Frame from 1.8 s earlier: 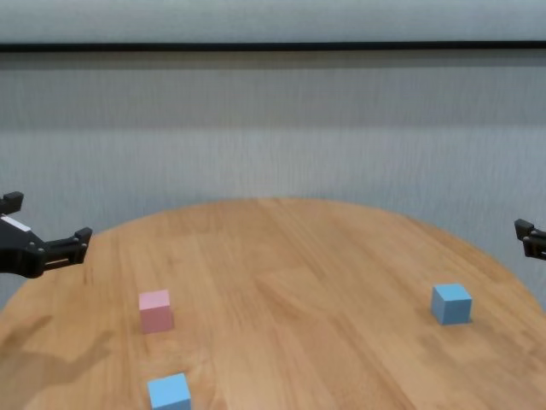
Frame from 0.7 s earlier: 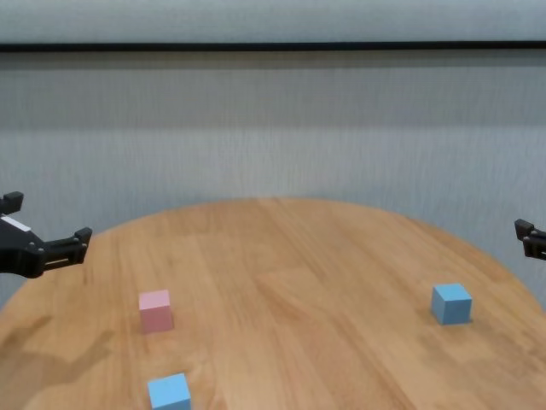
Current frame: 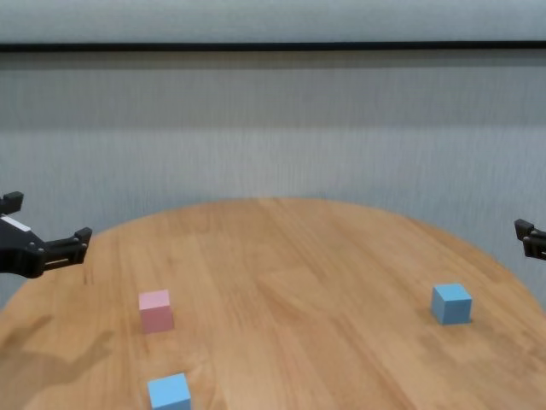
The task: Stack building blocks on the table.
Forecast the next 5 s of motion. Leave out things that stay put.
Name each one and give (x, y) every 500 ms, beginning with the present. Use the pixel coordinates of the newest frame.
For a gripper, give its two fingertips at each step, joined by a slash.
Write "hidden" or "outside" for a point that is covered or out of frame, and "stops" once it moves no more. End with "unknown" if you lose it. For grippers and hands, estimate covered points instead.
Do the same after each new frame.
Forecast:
left gripper: (20, 200)/(89, 232) (0, 168)/(59, 204) (22, 175)/(79, 218) (57, 194)/(110, 246) (114, 257)/(160, 321) (145, 306)/(184, 377) (153, 321)/(189, 391) (161, 336)/(194, 404) (166, 342)/(197, 408) (169, 346)/(200, 408) (171, 350)/(201, 408)

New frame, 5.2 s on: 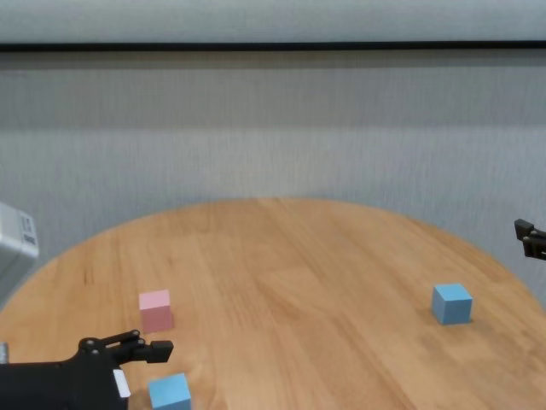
blue cube: (170, 398) (170, 398) (170, 398) (170, 398) (171, 397) (173, 395) (208, 330) (246, 280) (268, 281) (290, 295) (298, 305)
left gripper: (171, 350)/(201, 408) (171, 358)/(201, 408) (172, 363)/(201, 408) (173, 370)/(197, 408) (175, 379)/(192, 408) (174, 379)/(191, 408) (203, 318)/(226, 347) (238, 270)/(266, 296) (260, 271)/(288, 295) (282, 284)/(310, 307) (290, 294)/(317, 317)

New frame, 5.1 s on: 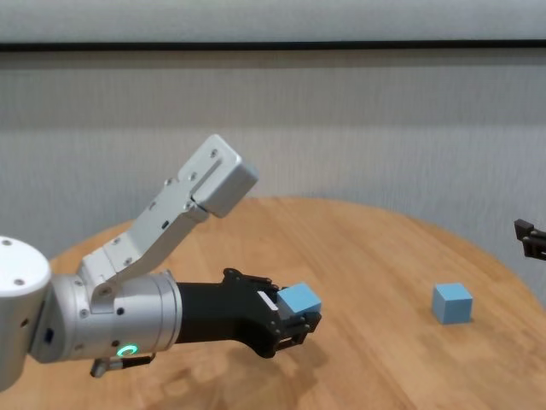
blue cube: (299, 307) (297, 314) (294, 319) (290, 325) (286, 332) stops
left gripper: (291, 296)/(318, 319) (289, 304)/(316, 326) (286, 309)/(313, 331) (283, 309)/(310, 334) (272, 290)/(306, 325) (227, 247)/(271, 290) (153, 195)/(202, 243) (144, 186)/(194, 234) (149, 188)/(199, 234) stops
right gripper: (519, 225)/(544, 196) (519, 225)/(544, 196) (519, 225)/(544, 196) (519, 225)/(544, 196) (519, 225)/(544, 196) (519, 225)/(544, 196) (519, 225)/(544, 196) (502, 263)/(544, 233) (484, 293)/(544, 264) (451, 294)/(519, 265) (428, 293)/(496, 263)

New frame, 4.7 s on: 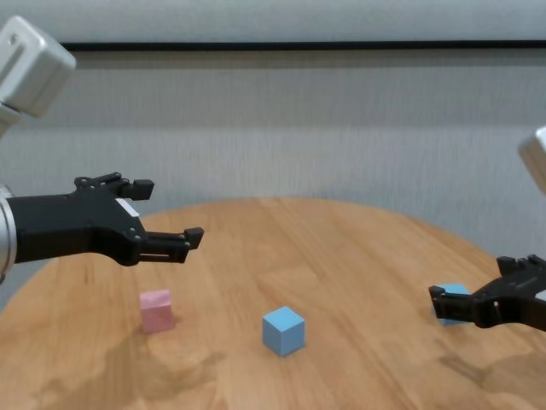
right gripper: (433, 292)/(501, 263) (426, 294)/(492, 262) (428, 297)/(495, 266) (430, 301)/(497, 271) (427, 302)/(495, 273) (425, 304)/(492, 277) (426, 306)/(493, 278) (427, 307)/(494, 280) (427, 308)/(495, 282) (425, 310)/(492, 283) (424, 310)/(490, 284)

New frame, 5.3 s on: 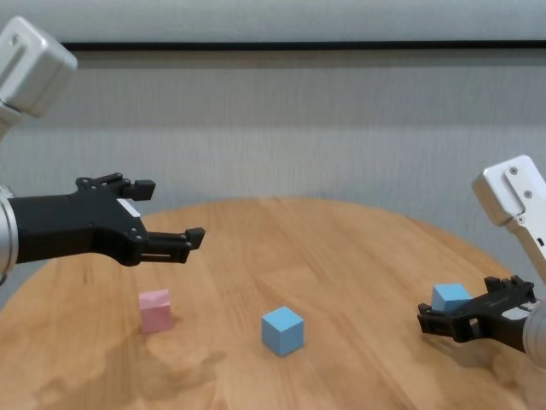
blue cube: (451, 304) (451, 304) (451, 304) (451, 304) (451, 304) (457, 302) (464, 301) (452, 269) (395, 250) (328, 234) (307, 250)
right gripper: (422, 309)/(489, 283) (424, 308)/(490, 282) (422, 305)/(487, 278) (423, 303)/(489, 278) (426, 298)/(477, 280) (436, 295)/(470, 284) (444, 293)/(473, 284) (431, 262)/(461, 252) (375, 244)/(404, 232) (308, 229)/(335, 215) (287, 246)/(314, 231)

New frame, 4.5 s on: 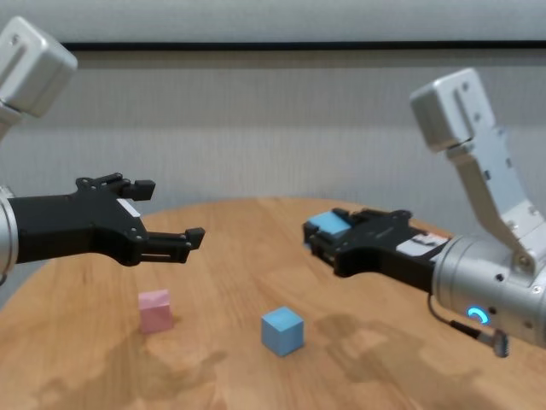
blue cube: (328, 234) (307, 250) (286, 266) (284, 277) (281, 288) (282, 294) (281, 299) (282, 300) (284, 303) stops
right gripper: (308, 229)/(335, 215) (287, 246)/(314, 231) (265, 262)/(293, 247) (264, 273)/(292, 257) (260, 284)/(288, 268) (261, 290)/(289, 274) (258, 296)/(287, 279) (260, 297)/(288, 280) (258, 297)/(293, 278) (262, 280)/(312, 255) (294, 241)/(355, 215)

